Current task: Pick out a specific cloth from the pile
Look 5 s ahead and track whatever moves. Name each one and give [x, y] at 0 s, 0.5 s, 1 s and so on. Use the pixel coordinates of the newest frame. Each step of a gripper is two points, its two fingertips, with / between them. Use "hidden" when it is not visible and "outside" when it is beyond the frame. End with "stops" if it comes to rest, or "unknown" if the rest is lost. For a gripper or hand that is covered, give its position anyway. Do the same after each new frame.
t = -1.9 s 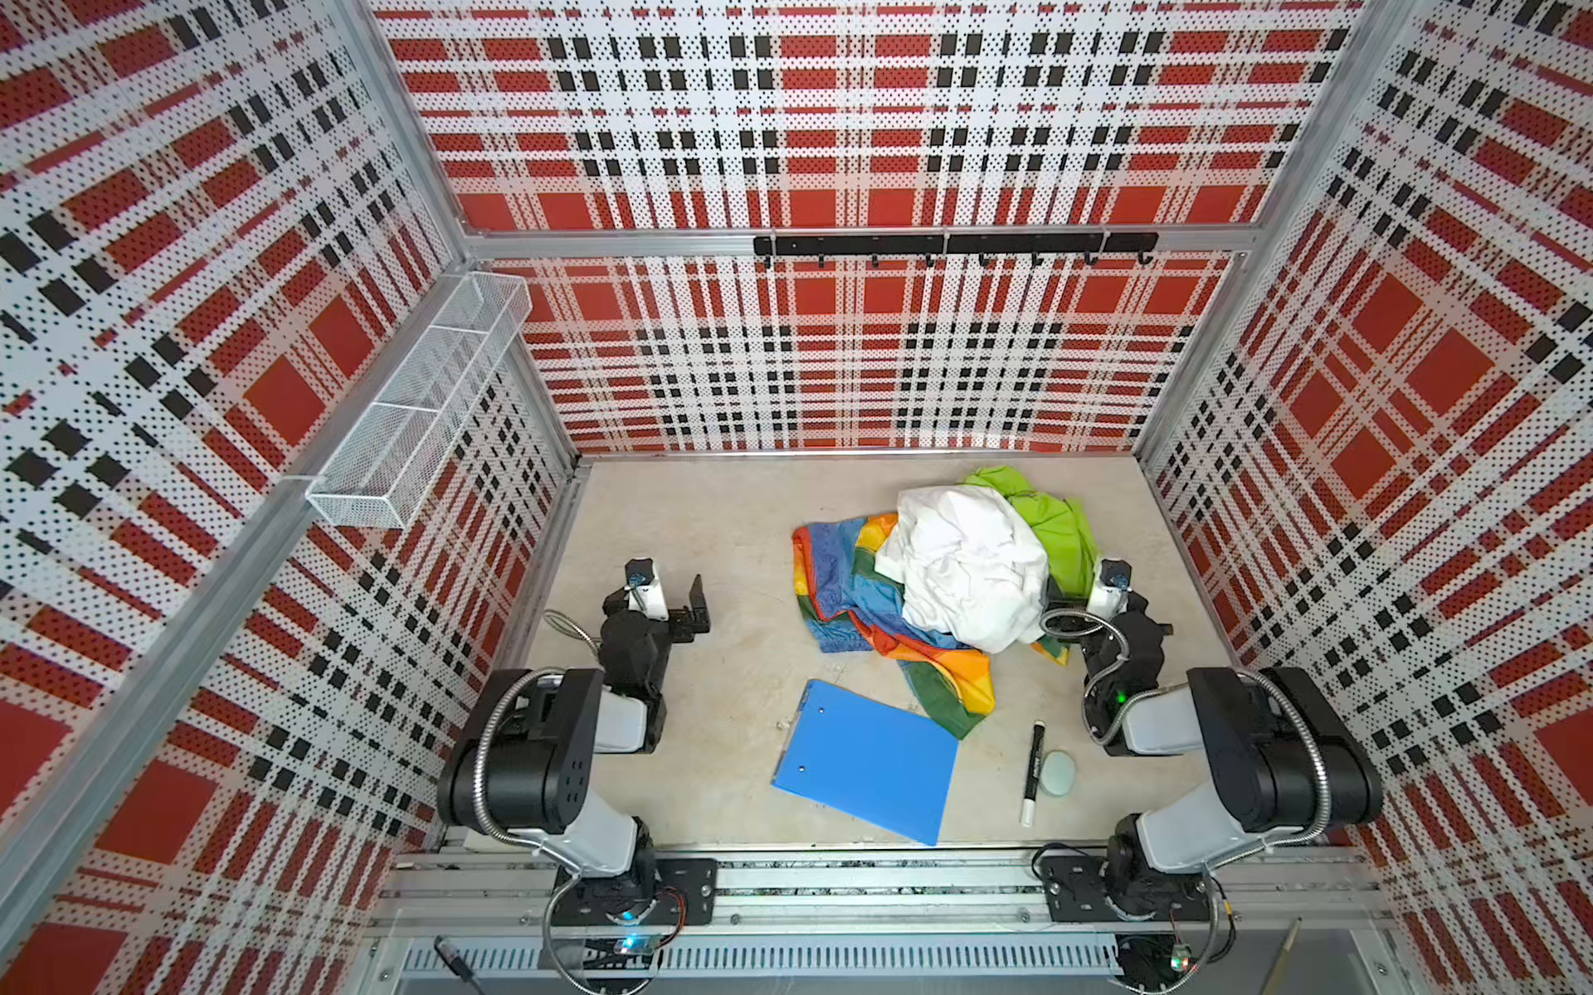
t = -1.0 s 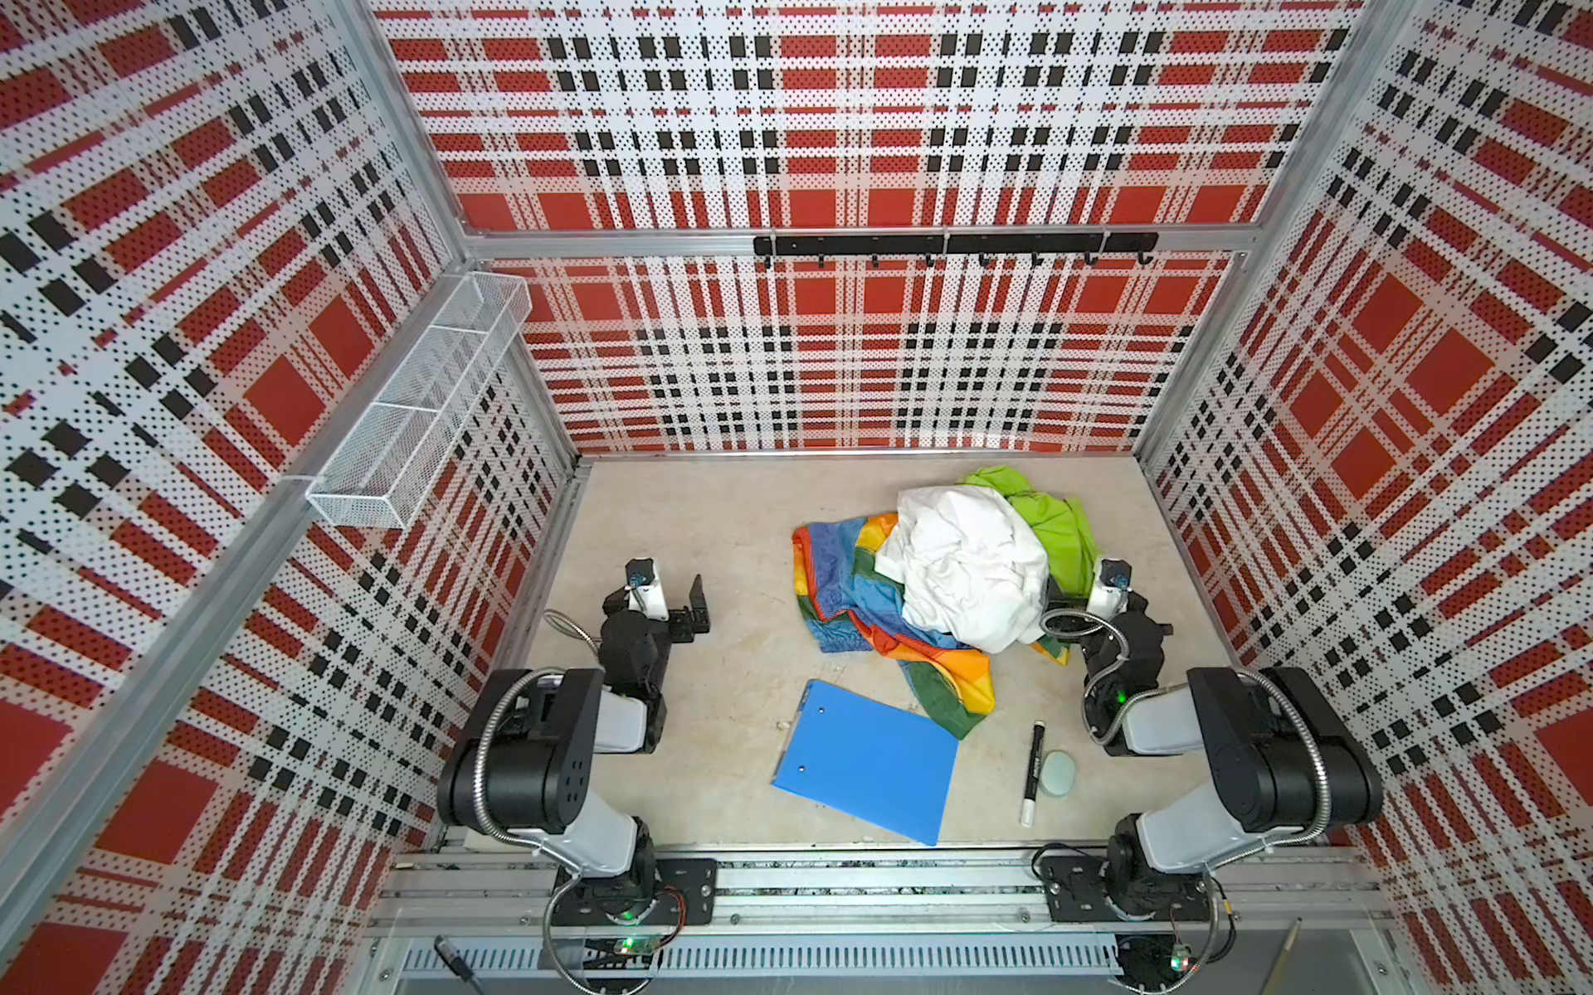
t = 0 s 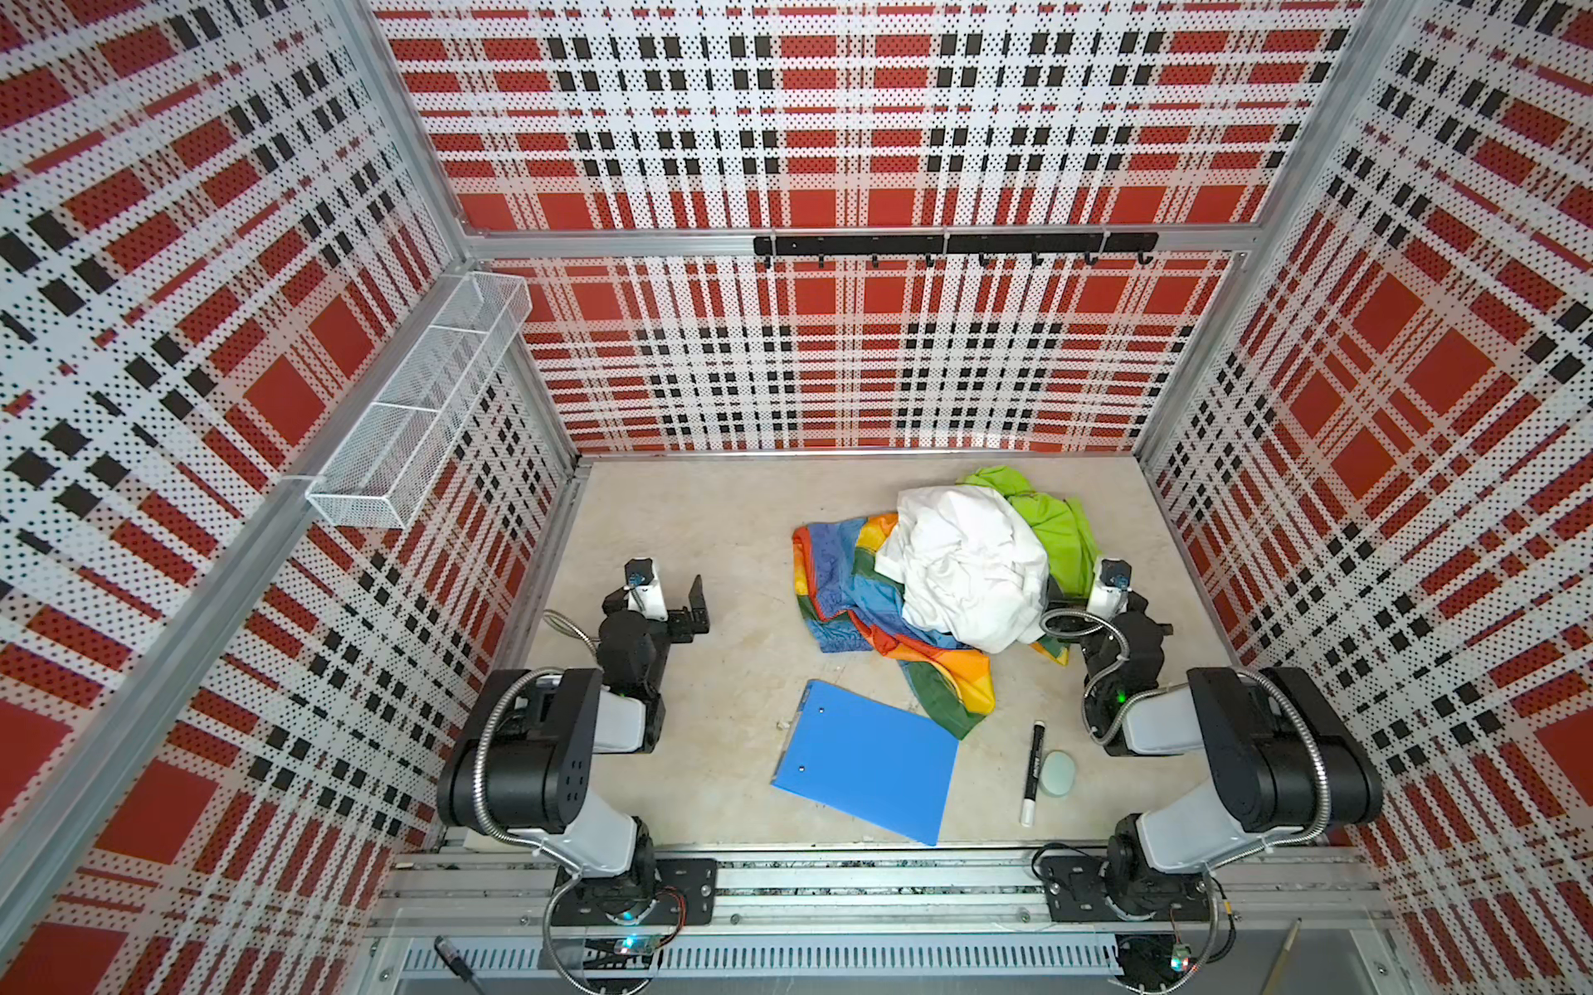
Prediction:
rainbow striped cloth: [891, 612] [891, 612] [891, 612] [891, 612] [891, 612] [891, 612] [891, 612] [891, 593] [896, 575] stops
white cloth: [966, 565] [966, 565] [966, 565] [966, 565] [966, 565] [966, 565] [966, 561] [968, 536] [983, 517] stops
lime green cloth: [1043, 542] [1043, 542] [1043, 542] [1043, 542] [1043, 542] [1043, 542] [1047, 542] [1050, 534] [1060, 515] stops
left gripper: [627, 580]/[697, 575] [641, 562]/[710, 557] [695, 489]/[765, 486] [761, 471]/[819, 468] [793, 502]/[820, 478] [795, 510]/[810, 475] stops
right gripper: [1050, 577]/[1123, 580] [1061, 571]/[1133, 577] [1075, 523]/[1144, 533] [1029, 516]/[1088, 520] [959, 546]/[1000, 534] [928, 599]/[957, 580] [917, 645]/[936, 623] [927, 616]/[942, 597] [933, 585]/[948, 567] [916, 552]/[943, 532] [932, 553]/[954, 538]

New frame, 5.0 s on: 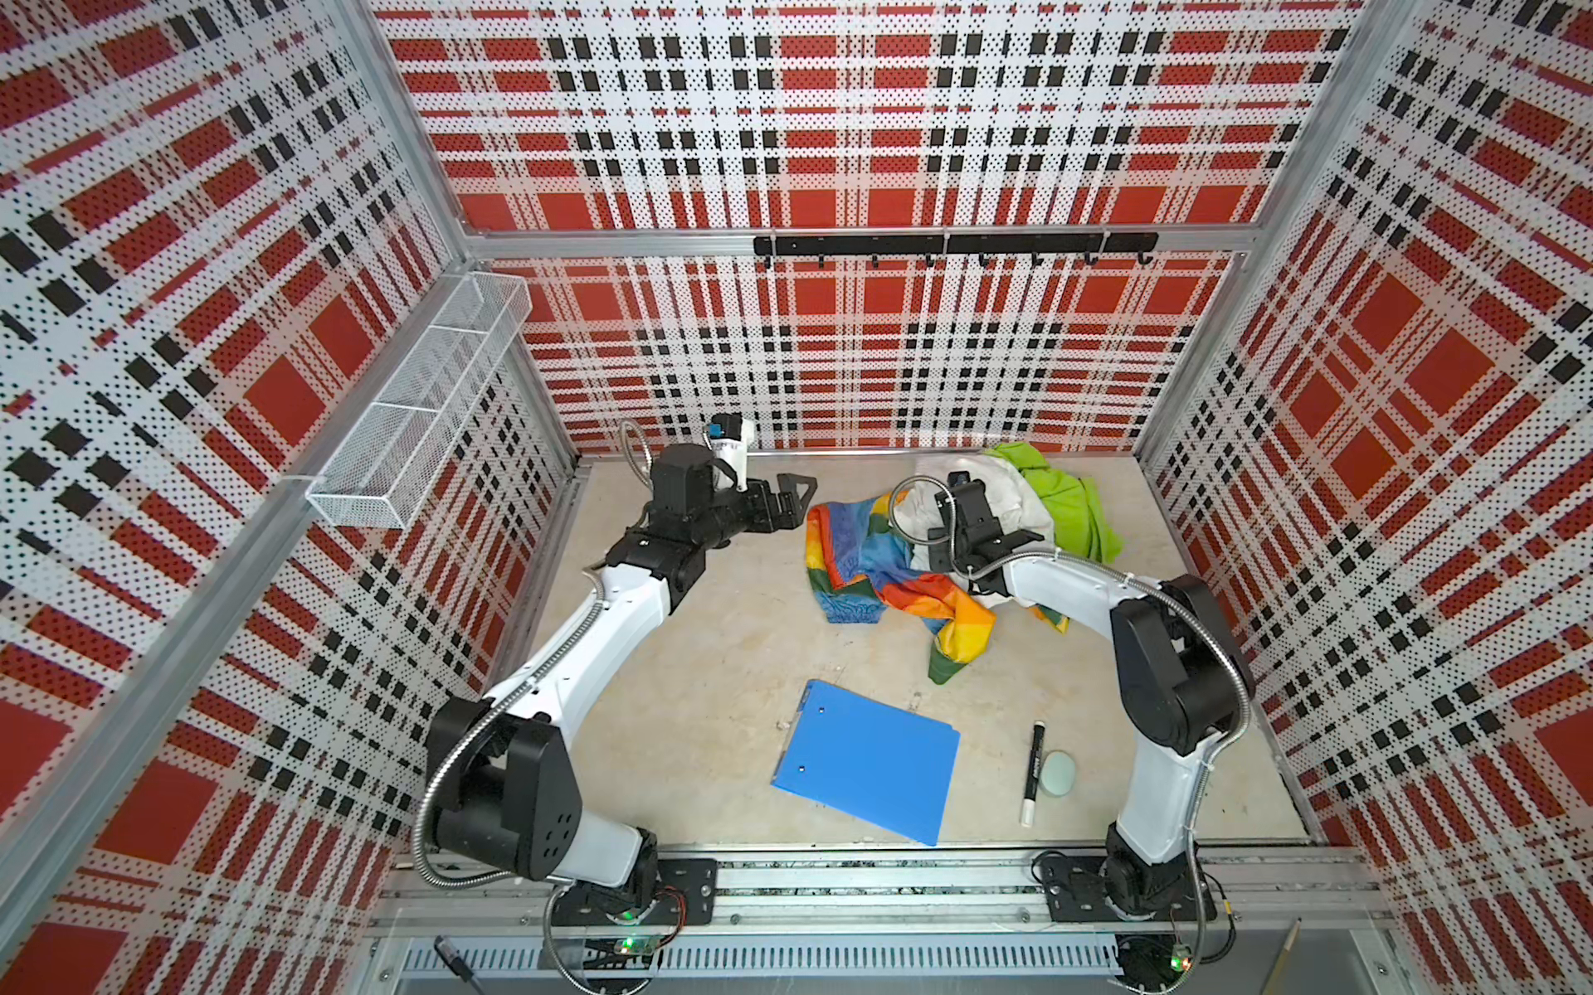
rainbow striped cloth: [899, 577] [899, 577] [899, 577] [899, 577] [899, 577] [899, 577] [899, 577] [886, 566] [843, 535] [818, 514] [790, 489]
white cloth: [981, 522] [979, 524] [977, 526] [976, 527] [976, 526] [976, 525] [976, 525] [983, 519] [958, 521] [925, 526] [903, 531]
lime green cloth: [1060, 515] [1059, 515] [1058, 515] [1057, 515] [1055, 513] [1055, 512] [1055, 512] [1053, 511] [1024, 515] [978, 528] [961, 532]
left gripper: [801, 512]/[816, 478] [801, 512]/[816, 478] [801, 514]/[816, 480] [811, 519]/[826, 487] [846, 542]/[857, 513] [870, 561]/[881, 535] [871, 563]/[883, 547] [858, 515]/[864, 503] [837, 454]/[842, 441] [853, 407]/[858, 394] [819, 368]/[824, 354]
right gripper: [928, 555]/[951, 540] [983, 523]/[1002, 510] [994, 532]/[1015, 516] [994, 551]/[1028, 531] [981, 548]/[1031, 538] [971, 552]/[1025, 547] [979, 561]/[1033, 554] [984, 566]/[1039, 557] [988, 567]/[1042, 559] [983, 573]/[1036, 562] [961, 573]/[1012, 561]

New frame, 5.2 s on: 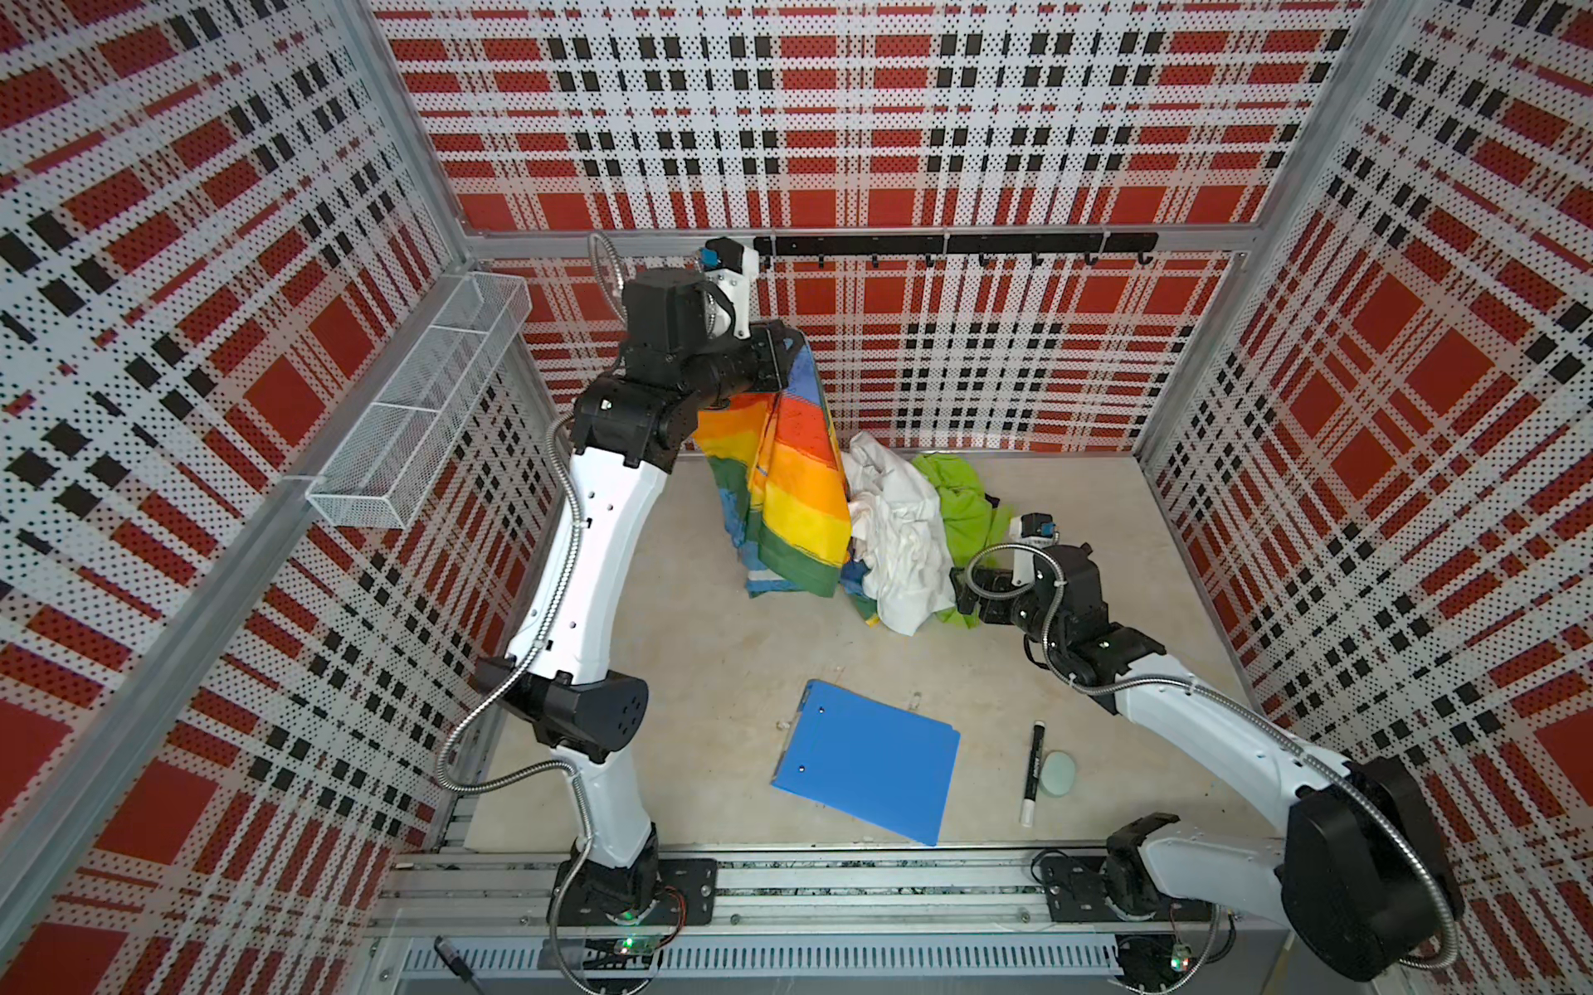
rainbow striped cloth: [777, 478] [739, 431] [647, 425] [621, 491] [665, 536] [662, 556] [657, 583] [649, 591] [647, 588] [639, 580] [625, 571]
white cloth: [896, 532] [866, 553] stops
left gripper: [796, 353]/[801, 338] [731, 281]/[738, 264] [582, 274]/[590, 256] [595, 343]/[600, 329] [632, 423]/[638, 413] [635, 459]/[643, 452] [660, 501]/[669, 495] [666, 557]/[677, 551] [694, 615]/[706, 606] [690, 615]/[706, 600] [723, 586]/[736, 555]
right gripper: [951, 572]/[1001, 560] [944, 570]/[996, 557] [948, 565]/[1001, 557] [928, 576]/[983, 565] [920, 582]/[975, 570] [919, 583]/[973, 570] [919, 584]/[973, 572] [918, 589]/[973, 576] [916, 596]/[971, 581] [910, 597]/[965, 581] [902, 593]/[958, 577]

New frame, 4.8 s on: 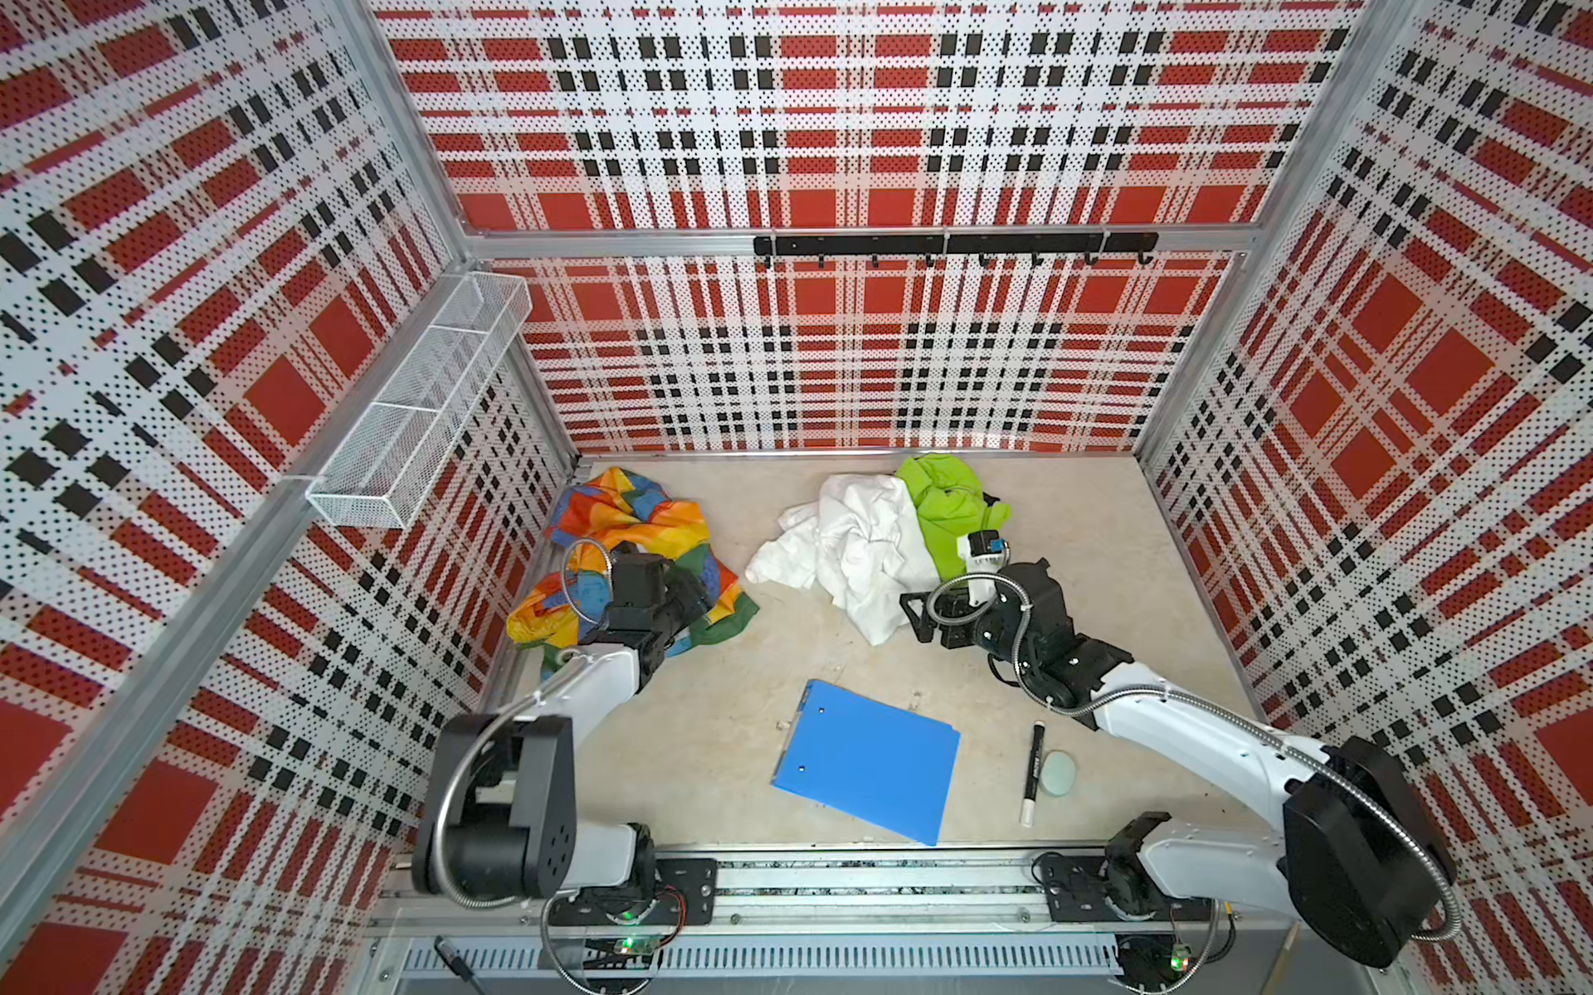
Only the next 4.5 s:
white cloth: [854, 552] [854, 552] [864, 552] [887, 548] stops
left gripper: [685, 602]/[702, 580] [782, 562]/[787, 517] [819, 570]/[833, 536] [854, 558]/[867, 527] [858, 540]/[874, 508] [754, 559]/[791, 544] [640, 601]/[701, 594] [633, 594]/[700, 588] [630, 584]/[700, 579] [627, 580]/[697, 575]
right gripper: [901, 597]/[956, 580] [904, 587]/[961, 572] [919, 582]/[974, 570] [925, 584]/[979, 572] [933, 579]/[990, 568] [982, 572]/[1044, 569] [1055, 569]/[1122, 578] [1066, 579]/[1134, 587] stops

